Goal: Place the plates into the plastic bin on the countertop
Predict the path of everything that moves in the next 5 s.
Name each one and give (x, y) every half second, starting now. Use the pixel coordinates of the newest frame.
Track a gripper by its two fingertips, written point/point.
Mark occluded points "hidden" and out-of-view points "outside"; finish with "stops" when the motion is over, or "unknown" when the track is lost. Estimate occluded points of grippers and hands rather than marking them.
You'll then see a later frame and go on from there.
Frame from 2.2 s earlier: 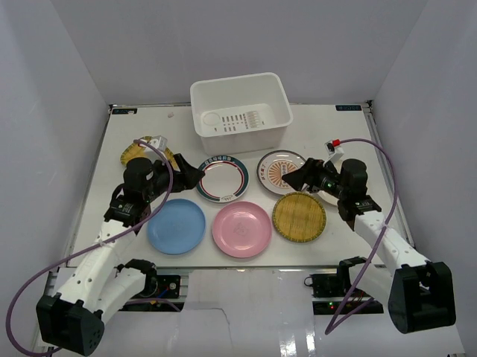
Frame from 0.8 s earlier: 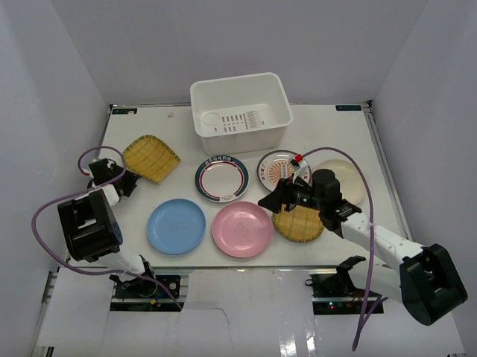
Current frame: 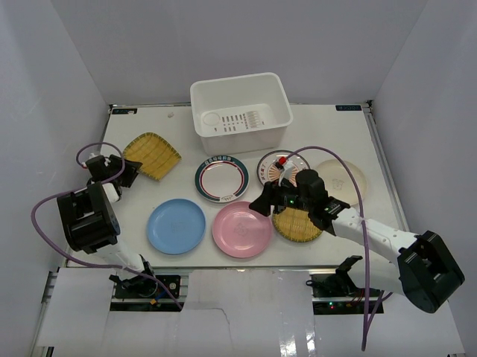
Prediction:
fan-shaped woven bamboo plate: (152, 155) (154, 155) (166, 128) (183, 94) (237, 91) (238, 108) (233, 115) stops
pink plate: (241, 229) (241, 229) (240, 226) (239, 221) (242, 204) (246, 152) (247, 106) (238, 102) (243, 112) stops
blue plate: (176, 226) (176, 226) (176, 226) (176, 226) (176, 226) (176, 226) (176, 226) (176, 226) (176, 226) (176, 219) (176, 201)
robot's left gripper: (137, 172)/(140, 163) (138, 165)/(138, 165) (130, 151)/(130, 151) (165, 97)/(165, 96) (218, 85)/(218, 85) (221, 100)/(228, 94) (180, 95)/(192, 87) (155, 202)/(170, 189) (148, 224)/(163, 210) (142, 226)/(154, 214) (153, 216)/(153, 216)
robot's right gripper: (249, 205)/(259, 200) (250, 199)/(263, 194) (260, 213)/(262, 212) (259, 202)/(259, 202) (266, 197)/(266, 197) (275, 134)/(275, 134) (270, 90)/(270, 90) (261, 99)/(263, 99) (248, 112)/(262, 111) (235, 187)/(247, 182) (238, 188)/(255, 185)

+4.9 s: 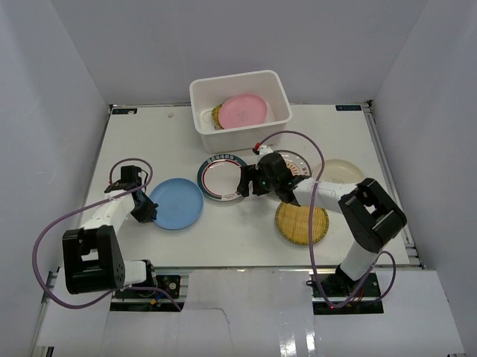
blue plate: (176, 204) (192, 154) (211, 100) (230, 86) (238, 106) (238, 112) stops
white plate with green and red rim: (224, 177) (225, 183) (226, 191) (238, 181) (260, 146) (258, 122) (244, 110) (235, 112) stops
plate with orange sunburst pattern: (284, 173) (284, 173) (284, 173) (284, 173) (284, 173) (284, 173) (284, 173) (284, 173) (283, 177) (265, 121) (243, 96)
cream plate: (339, 183) (339, 183) (339, 183) (339, 183) (339, 183) (339, 183) (339, 183) (340, 183) (343, 184) (345, 176) (312, 124)
robot's left gripper: (153, 219)/(153, 219) (144, 195)/(144, 195) (162, 117)/(162, 117) (208, 94)/(208, 94) (214, 106)/(225, 101) (196, 102)/(210, 96) (228, 186)/(242, 183) (254, 182)/(266, 179) (261, 177)/(261, 177) (263, 131)/(263, 131) (212, 99)/(212, 99)
robot's right gripper: (238, 188)/(255, 184) (239, 185)/(251, 185) (243, 184)/(243, 184) (258, 187)/(258, 187) (293, 142)/(293, 142) (283, 102)/(283, 102) (260, 99)/(269, 102) (314, 109)/(323, 112) (366, 186)/(377, 203) (358, 202)/(358, 202) (360, 137)/(360, 137)

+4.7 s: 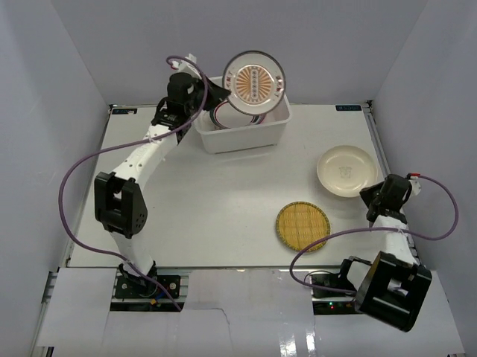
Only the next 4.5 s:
plate with orange sunburst pattern: (254, 83) (235, 105) (235, 111) stops
cream plate: (347, 171) (286, 90) (237, 96) (235, 104) (235, 109) stops
round woven bamboo plate: (303, 226) (303, 226) (303, 226) (303, 226) (303, 226) (298, 222) (279, 125) (243, 103) (236, 109) (238, 110)
robot's left gripper: (230, 93)/(230, 93) (211, 108)/(220, 102) (194, 95)/(208, 88) (251, 193)/(266, 192) (276, 216)/(284, 217) (282, 217)/(282, 217) (256, 117)/(256, 117) (209, 99)/(215, 93) (202, 96)/(217, 86) (185, 124)/(206, 125)
robot's right gripper: (365, 189)/(365, 189) (313, 100)/(313, 100) (260, 97)/(262, 98) (268, 88)/(282, 90) (289, 137)/(302, 137) (296, 142)/(310, 143) (306, 123)/(326, 124) (300, 128)/(319, 130) (290, 132)/(308, 133) (313, 119)/(336, 117)

